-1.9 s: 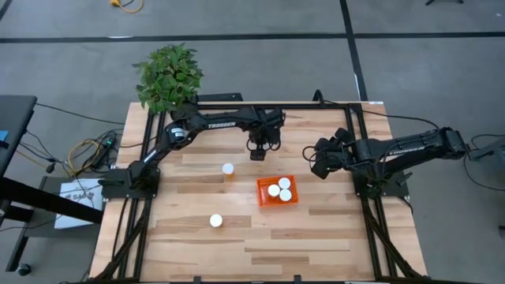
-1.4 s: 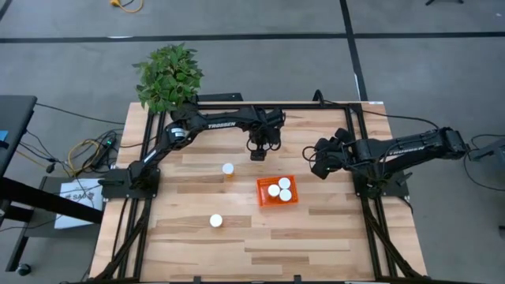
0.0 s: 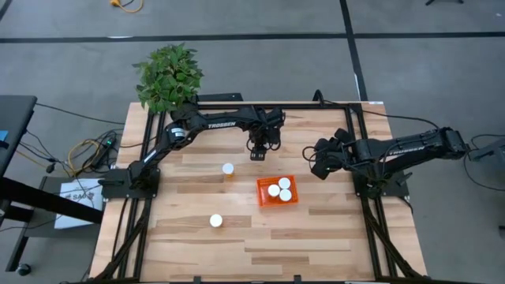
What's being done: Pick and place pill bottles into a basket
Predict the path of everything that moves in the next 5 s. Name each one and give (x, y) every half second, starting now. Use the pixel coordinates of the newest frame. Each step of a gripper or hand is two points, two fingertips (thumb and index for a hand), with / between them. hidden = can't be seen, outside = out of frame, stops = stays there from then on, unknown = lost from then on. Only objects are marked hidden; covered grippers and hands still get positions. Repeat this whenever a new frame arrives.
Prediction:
human hand: outside outside outside outside outside outside (451, 175)/(446, 181) (437, 133)/(434, 139) (419, 77)/(419, 84) outside outside
robot's left gripper: (264, 144)/(263, 153) (263, 144)/(262, 152) (263, 141)/(262, 150) (262, 150)/(260, 158) (262, 157)/(260, 166) (267, 166)/(265, 176) (266, 172)/(264, 182) (268, 174)/(266, 184) (265, 177)/(264, 186) (252, 177)/(251, 187) (239, 169)/(238, 179)

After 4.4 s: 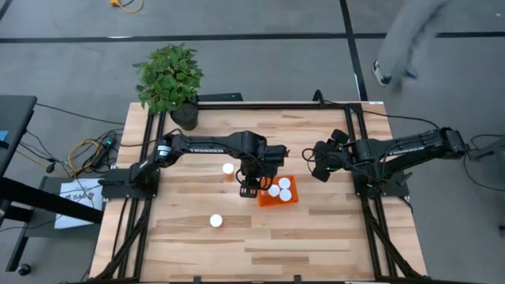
amber pill bottle with white cap: hidden hidden (252, 174) (259, 179) (262, 181) (264, 180) (266, 179) (269, 181) stops
robot's left gripper: (254, 178)/(253, 188) (245, 169)/(243, 180) (250, 169)/(249, 179) (260, 172)/(260, 182) (263, 172)/(263, 182) (263, 173)/(262, 183) (264, 175)/(263, 184) (267, 178)/(265, 188) stops

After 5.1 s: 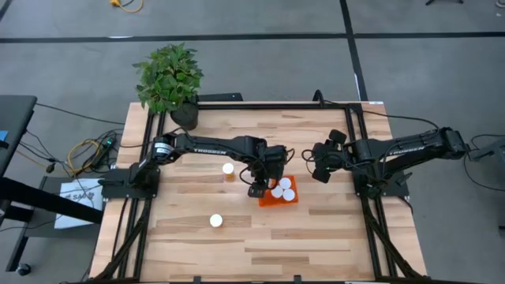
robot's left gripper: (269, 179)/(266, 189) (270, 177)/(266, 186) (270, 178)/(264, 187) (270, 182)/(264, 191) (270, 182)/(265, 191) (271, 180)/(265, 190) (271, 179)/(265, 190) (263, 174)/(256, 185) (244, 175)/(239, 187) (221, 168)/(217, 180) (222, 162)/(217, 173)

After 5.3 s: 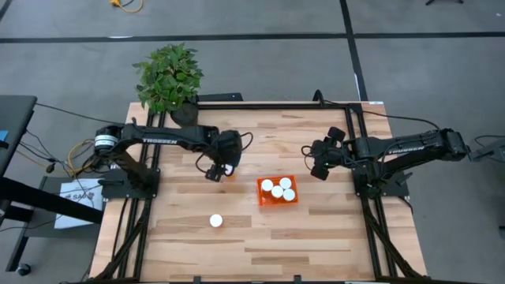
robot's left gripper: (232, 157)/(228, 169) (233, 161)/(228, 174) (233, 163)/(226, 177) (232, 162)/(226, 176) (232, 163)/(226, 176) (233, 163)/(226, 176) (235, 165)/(228, 177) (235, 165)/(228, 177) (235, 168)/(229, 177) stops

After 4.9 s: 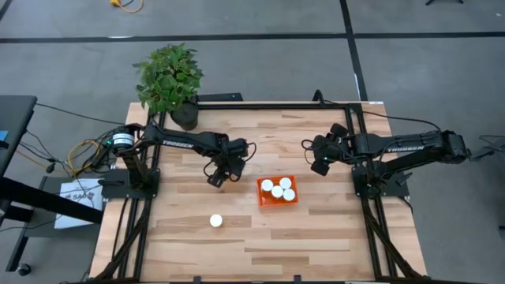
robot's left gripper: (234, 169)/(229, 177) (233, 169)/(228, 177) (234, 168)/(229, 176) (234, 170)/(229, 178) (240, 167)/(235, 176) (249, 161)/(246, 170) (256, 173)/(252, 183) (272, 186)/(267, 196) (276, 190)/(272, 201) (273, 193)/(270, 203) (272, 195)/(269, 205)
robot's right gripper: (315, 150)/(320, 142) (315, 150)/(320, 142) (315, 150)/(320, 142) (315, 150)/(320, 142) (316, 147)/(321, 139) (317, 144)/(323, 136) (318, 144)/(323, 136) (318, 143)/(323, 135) (324, 136)/(329, 128) stops

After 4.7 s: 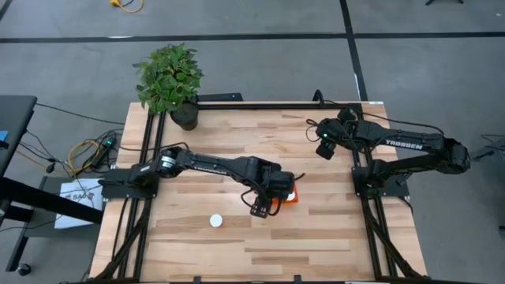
robot's left gripper: (273, 191)/(270, 202) (273, 194)/(270, 204) (273, 193)/(270, 203) (273, 192)/(269, 205) (265, 189)/(261, 202) (243, 158)/(246, 174) (222, 138)/(229, 155) (202, 144)/(207, 161) (191, 150)/(189, 167) (204, 170)/(200, 184) (207, 172)/(203, 187)
robot's right gripper: (324, 135)/(329, 127) (324, 136)/(329, 127) (324, 136)/(329, 127) (324, 136)/(329, 127) (324, 136)/(329, 127) (323, 137)/(328, 128) (318, 143)/(322, 135) (306, 157)/(311, 149) (282, 164)/(282, 161) (286, 199)/(286, 199) (281, 205)/(281, 205)

